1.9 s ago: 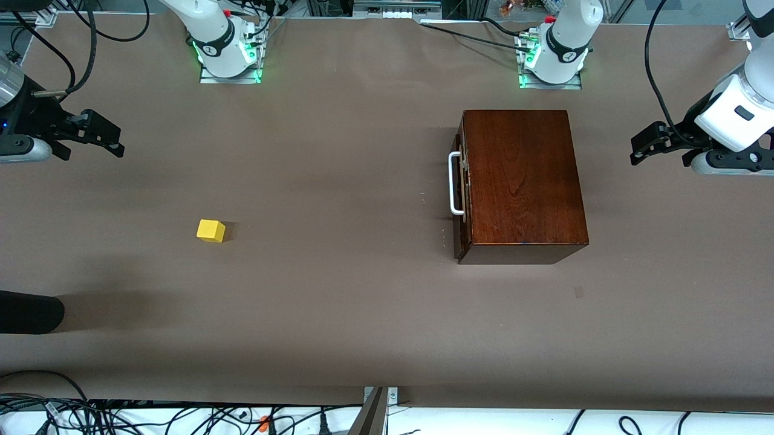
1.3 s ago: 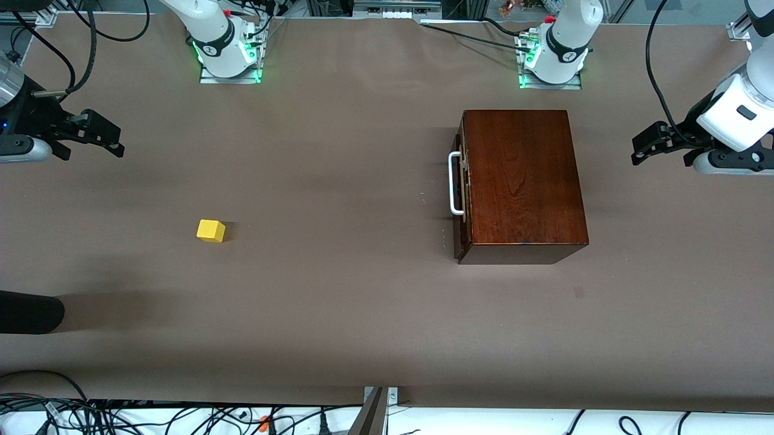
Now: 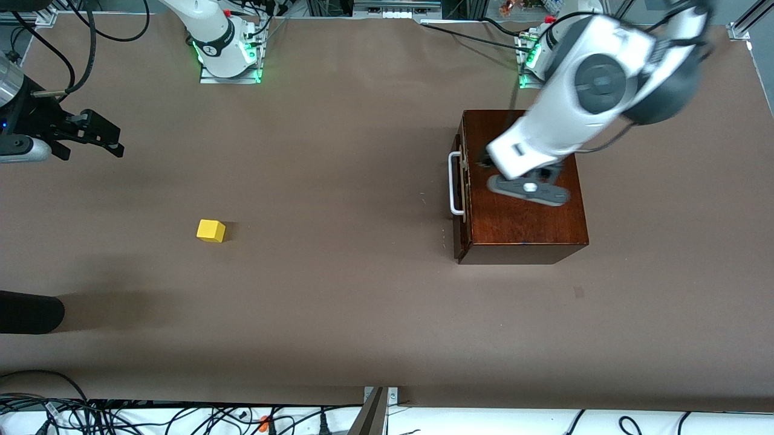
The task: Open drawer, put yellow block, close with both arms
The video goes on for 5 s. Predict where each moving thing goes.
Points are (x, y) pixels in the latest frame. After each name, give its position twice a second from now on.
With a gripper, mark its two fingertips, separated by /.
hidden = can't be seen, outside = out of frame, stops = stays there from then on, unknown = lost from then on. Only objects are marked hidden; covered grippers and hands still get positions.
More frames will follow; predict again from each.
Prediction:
wooden drawer with white handle: (508, 185) (508, 185) (508, 185) (508, 185) (508, 185) (508, 185) (507, 185) (499, 185) (492, 185) (485, 185) (480, 185)
robot's left gripper: (482, 168)/(522, 178) (424, 174)/(461, 183) (420, 171)/(455, 179) (425, 173)/(458, 180) (420, 174)/(453, 180) (422, 178)/(454, 184) (417, 181)/(450, 186) (410, 182)/(442, 186) (401, 181)/(434, 186) (394, 182)/(427, 186) (389, 182)/(422, 186)
robot's right gripper: (70, 156)/(120, 153) (70, 156)/(120, 153) (70, 156)/(120, 153) (70, 156)/(120, 153) (69, 158)/(119, 155) (74, 172)/(123, 170) (77, 177)/(125, 174) (75, 177)/(123, 175) stops

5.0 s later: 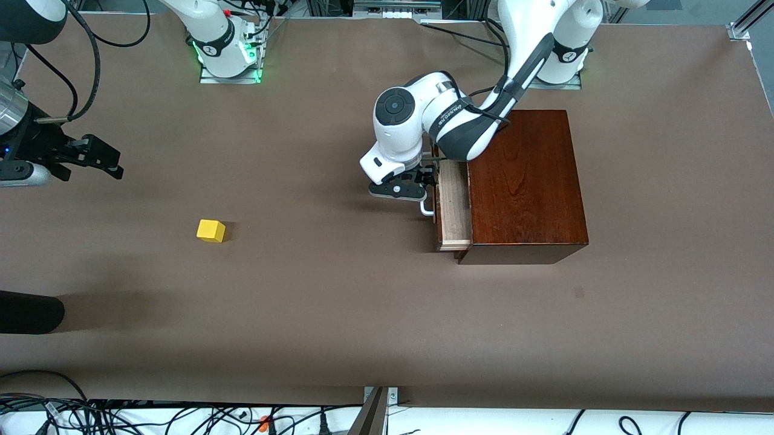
robot's left gripper: (389, 182)/(422, 186) (387, 183)/(420, 186) (387, 183)/(420, 186) (386, 183)/(419, 186) (386, 183)/(419, 186) (386, 182)/(419, 185) (386, 181)/(419, 184) (381, 181)/(416, 184) (402, 177)/(442, 178) (500, 182)/(548, 186) (590, 169)/(643, 178)
robot's right gripper: (70, 176)/(119, 175) (70, 176)/(119, 175) (71, 176)/(119, 175) (73, 178)/(121, 177) (71, 178)/(119, 177) (71, 178)/(119, 177) (71, 178)/(119, 177) (71, 178)/(119, 177) (71, 178)/(119, 177) (78, 183)/(124, 182) (111, 203)/(153, 201)

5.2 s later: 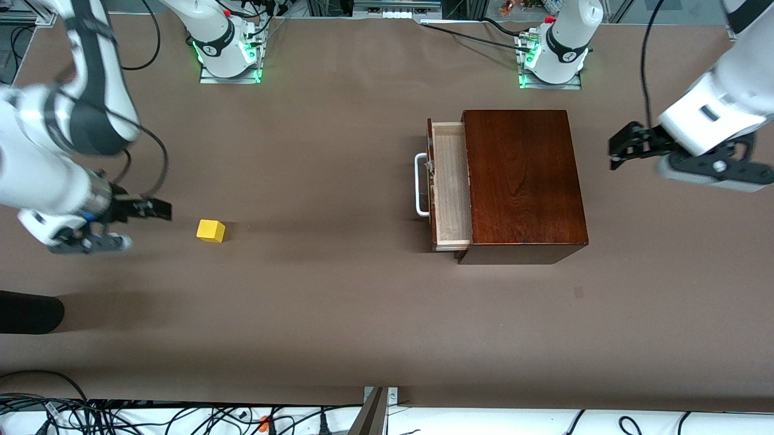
yellow block: (210, 231) (210, 231) (210, 231) (210, 231) (219, 232) (267, 220) (360, 195) (421, 176) (433, 172) (444, 168) (450, 166)
robot's left gripper: (613, 165)/(666, 174) (620, 155)/(671, 165) stops
robot's right gripper: (127, 218)/(167, 216) (173, 243)/(207, 243) (189, 236)/(220, 236) (200, 232)/(219, 232) (205, 233)/(223, 232) (247, 227)/(267, 218) (351, 202)/(366, 185) (418, 180)/(426, 161) (438, 164)/(442, 145) (446, 174)/(449, 155) (451, 174)/(453, 156)

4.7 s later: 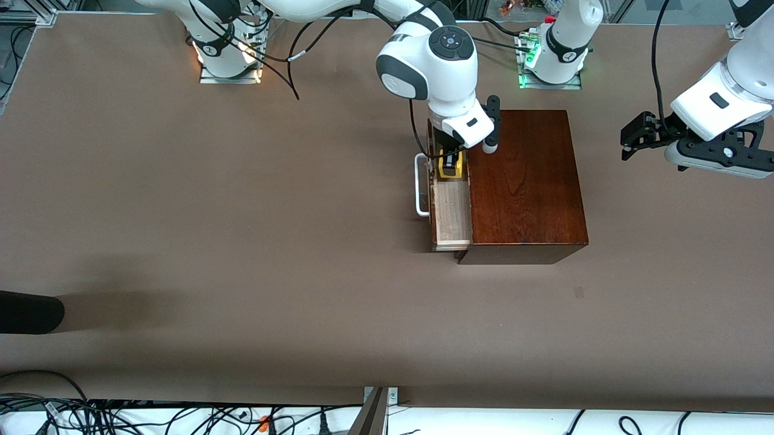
robot's left gripper: (625, 156)/(677, 166) (625, 156)/(677, 166) (624, 156)/(676, 166) (624, 156)/(676, 166) (624, 156)/(676, 166) (622, 155)/(673, 166) (569, 132)/(615, 149) (482, 114)/(508, 148) (421, 122)/(426, 163) (397, 137)/(393, 171) (405, 164)/(402, 194)
robot's right gripper: (451, 174)/(453, 155) (452, 173)/(453, 155) (449, 174)/(450, 157) (447, 174)/(448, 156) (446, 177)/(448, 147) (385, 179)/(401, 143) (176, 187)/(221, 155) (94, 161)/(146, 146) (53, 154)/(103, 148) (54, 156)/(103, 151) (76, 163)/(123, 160)

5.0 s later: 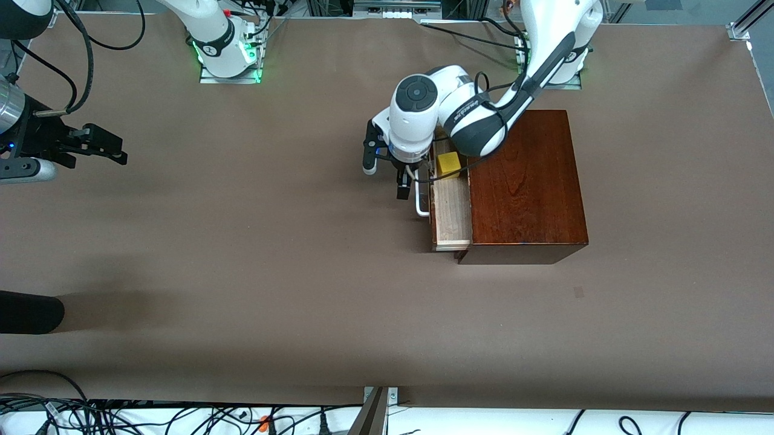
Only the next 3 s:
wooden drawer with white handle: (475, 185) (482, 185) (492, 185) (502, 185) (508, 185) stops
robot's left gripper: (405, 164)/(402, 195) (418, 164)/(415, 195) (442, 169)/(442, 201) (445, 170)/(447, 202) (479, 135)/(503, 170) (573, 167)/(617, 195) (619, 161)/(672, 168)
robot's right gripper: (76, 163)/(123, 160) (94, 160)/(141, 162) stops

